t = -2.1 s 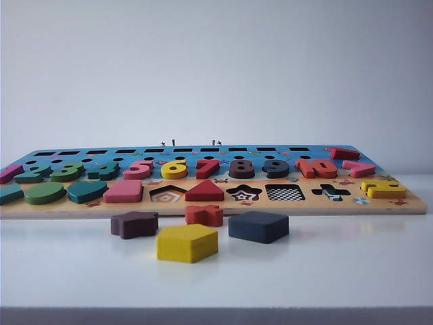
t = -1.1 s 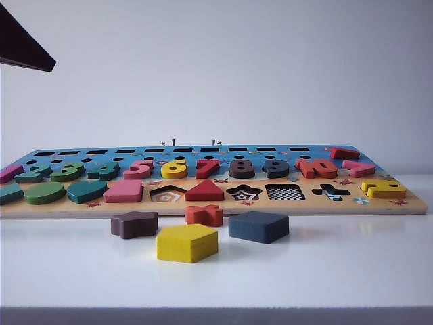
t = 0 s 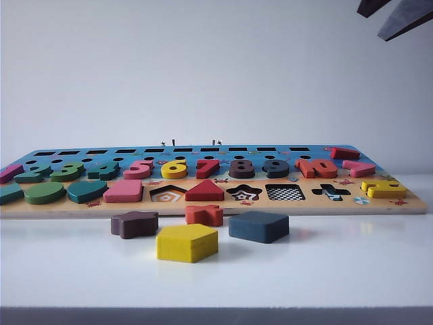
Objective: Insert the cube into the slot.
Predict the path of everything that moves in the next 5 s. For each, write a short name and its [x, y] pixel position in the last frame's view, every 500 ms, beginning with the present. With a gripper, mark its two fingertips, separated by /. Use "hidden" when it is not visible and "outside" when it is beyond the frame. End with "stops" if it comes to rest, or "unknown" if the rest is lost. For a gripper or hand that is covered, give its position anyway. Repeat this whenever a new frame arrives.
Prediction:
dark blue square block: [258, 226] [258, 226] [258, 226] [258, 226] [258, 226] [258, 226] [259, 210] [266, 154] [295, 115] [301, 150] [287, 168]
robot's right gripper: [367, 11]/[383, 29] [319, 76]/[362, 116] [269, 174]/[315, 177] [223, 208]/[277, 205] [223, 211]/[275, 206] [230, 231]/[278, 221] [242, 230]/[268, 224] [227, 136]/[252, 142] [274, 110]/[305, 120] [280, 148]/[309, 153] [267, 167]/[296, 172]

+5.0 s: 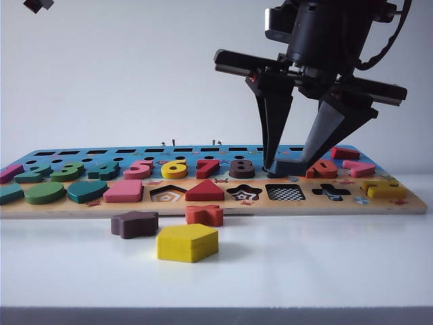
dark blue square block: [288, 167] [285, 178] [284, 177] [287, 176] [286, 179] [284, 186] [285, 186] stops
robot's left gripper: outside outside outside outside outside outside outside outside outside outside [102, 13]/[102, 13]
robot's right gripper: [268, 167]/[296, 172] [264, 179]/[293, 183] [263, 178]/[292, 183] [265, 177]/[297, 182] [264, 181]/[297, 186] [258, 183]/[296, 188] [253, 169]/[295, 177] [245, 129]/[285, 141] [258, 22]/[290, 43] [333, 6]/[360, 26] outside

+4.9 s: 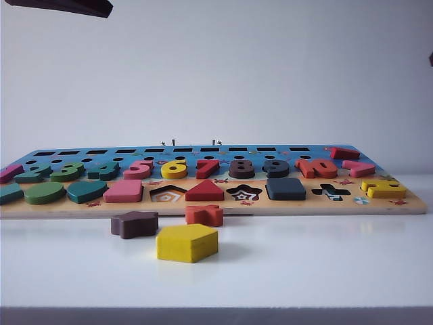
robot's left gripper: [108, 10]/[108, 10] [61, 3]/[61, 3] outside outside outside outside stops
robot's right gripper: [423, 54]/outside outside outside outside outside outside stops

